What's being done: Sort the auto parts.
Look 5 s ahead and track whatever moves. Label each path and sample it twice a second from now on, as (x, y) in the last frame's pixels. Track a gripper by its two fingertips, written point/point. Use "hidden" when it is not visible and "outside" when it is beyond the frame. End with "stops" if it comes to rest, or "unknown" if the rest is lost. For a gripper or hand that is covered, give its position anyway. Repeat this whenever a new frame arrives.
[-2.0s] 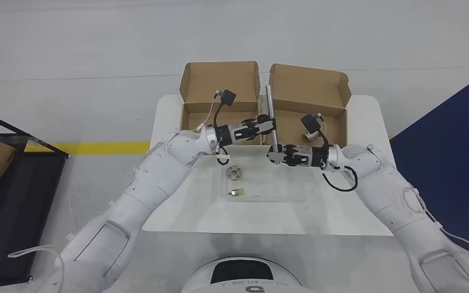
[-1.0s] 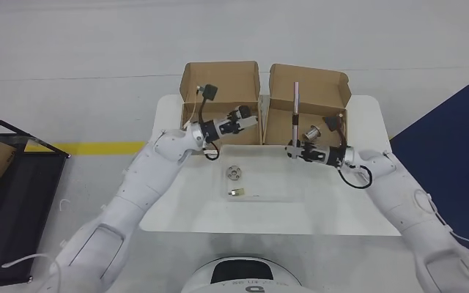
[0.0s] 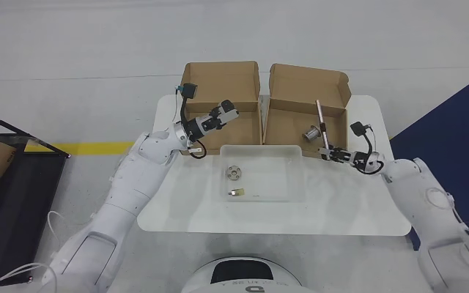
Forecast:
metal shaft with dark band: (322, 130) (312, 131) (306, 136) (305, 144) (309, 133) stops
flanged metal cylinder: (312, 134) (313, 133) (314, 132) (315, 130) (312, 122) (303, 117) (310, 119) stops
left gripper: (238, 113)/(232, 103) (238, 113)/(232, 103) (238, 113)/(232, 103) (238, 113)/(232, 103) (238, 113)/(232, 103) (238, 113)/(232, 103) (236, 174)/(227, 145) (256, 186)/(242, 150) (259, 195)/(244, 163) (250, 192)/(239, 167) (241, 188)/(232, 168)
right gripper: (319, 151)/(323, 155) (316, 149)/(320, 154) (316, 146)/(320, 152) (321, 141)/(325, 149) (331, 125)/(335, 135) (322, 135)/(332, 128) stops

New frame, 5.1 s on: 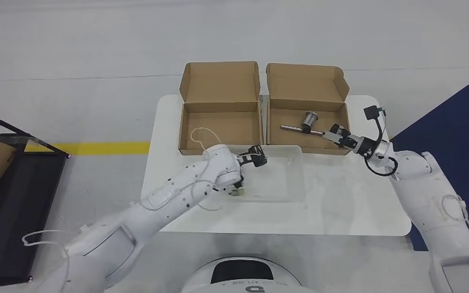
round metal disc with holes: hidden hidden hidden hidden hidden (258, 168) (265, 165) (268, 155) (260, 124) (250, 100) (262, 108)
left gripper: (240, 188)/(232, 168) (237, 190)/(232, 168) (238, 190)/(233, 168) (239, 185)/(235, 171) (240, 181)/(237, 169) (265, 174)/(261, 163) (271, 168)/(267, 159) (271, 153)/(270, 155) (265, 120)/(259, 122) (260, 101)/(247, 93) (266, 106)/(260, 105)

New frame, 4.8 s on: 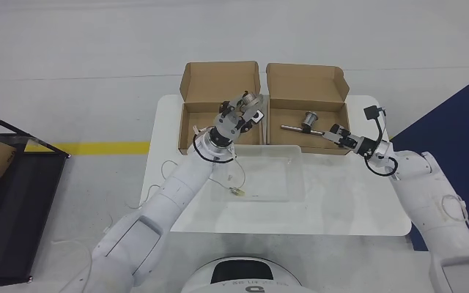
round metal disc with holes: (249, 100) (281, 121) (275, 127) (275, 131) (281, 134) stops
left gripper: (259, 100)/(246, 92) (277, 115)/(281, 123) (272, 125)/(275, 129) (274, 130)/(275, 131) (281, 130)/(278, 130) stops
right gripper: (322, 135)/(332, 128) (322, 135)/(332, 128) (322, 135)/(332, 128) (321, 132)/(322, 131) (317, 127)/(306, 137) (302, 132)/(298, 141) (290, 137)/(291, 145) (285, 140)/(287, 147) stops

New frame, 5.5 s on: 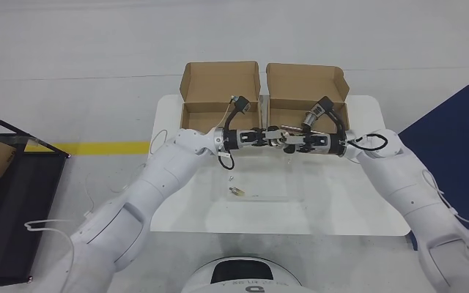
round metal disc with holes: (278, 138) (279, 138) (280, 140) (302, 136) (330, 132) (332, 131) (331, 134) (318, 138) stops
left gripper: (281, 134)/(278, 133) (281, 134)/(278, 133) (279, 133)/(276, 134) (275, 129)/(275, 134) (271, 125)/(274, 134) (271, 125)/(274, 134) (271, 125)/(274, 134) (271, 125)/(274, 134) (271, 125)/(274, 134) (255, 129)/(244, 122) (251, 132)/(236, 119)
right gripper: (284, 140)/(284, 148) (282, 140)/(285, 148) (281, 142)/(284, 147) (303, 138)/(305, 144) (332, 133)/(331, 140) (328, 126)/(331, 136) (328, 130)/(331, 138) (325, 122)/(327, 134) (331, 107)/(323, 119) (334, 111)/(323, 121) (335, 111)/(322, 122)

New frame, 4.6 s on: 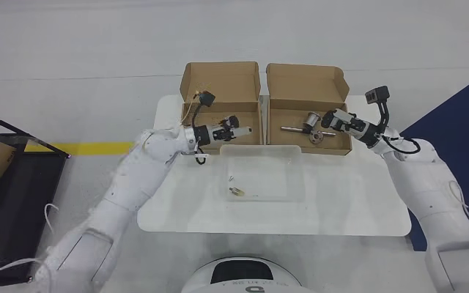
left gripper: (251, 130)/(237, 119) (251, 133)/(235, 119) (262, 163)/(245, 152) (255, 183)/(241, 171) (247, 192)/(236, 180) (243, 195)/(234, 185) (243, 192)/(236, 185) (247, 184)/(240, 179) (243, 193)/(228, 188) (241, 199)/(229, 193) (238, 198)/(231, 195)

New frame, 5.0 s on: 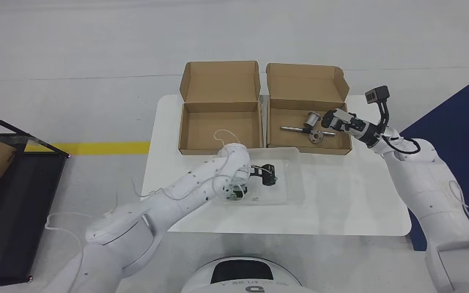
left gripper: (238, 198)/(231, 195) (244, 190)/(233, 185) (241, 197)/(229, 191) (239, 198)/(230, 193) (238, 198)/(230, 195) (238, 199)/(229, 194) (239, 199)/(229, 193) (237, 200)/(230, 195) (237, 198)/(230, 195) (239, 194)/(232, 191) (246, 188)/(237, 183)

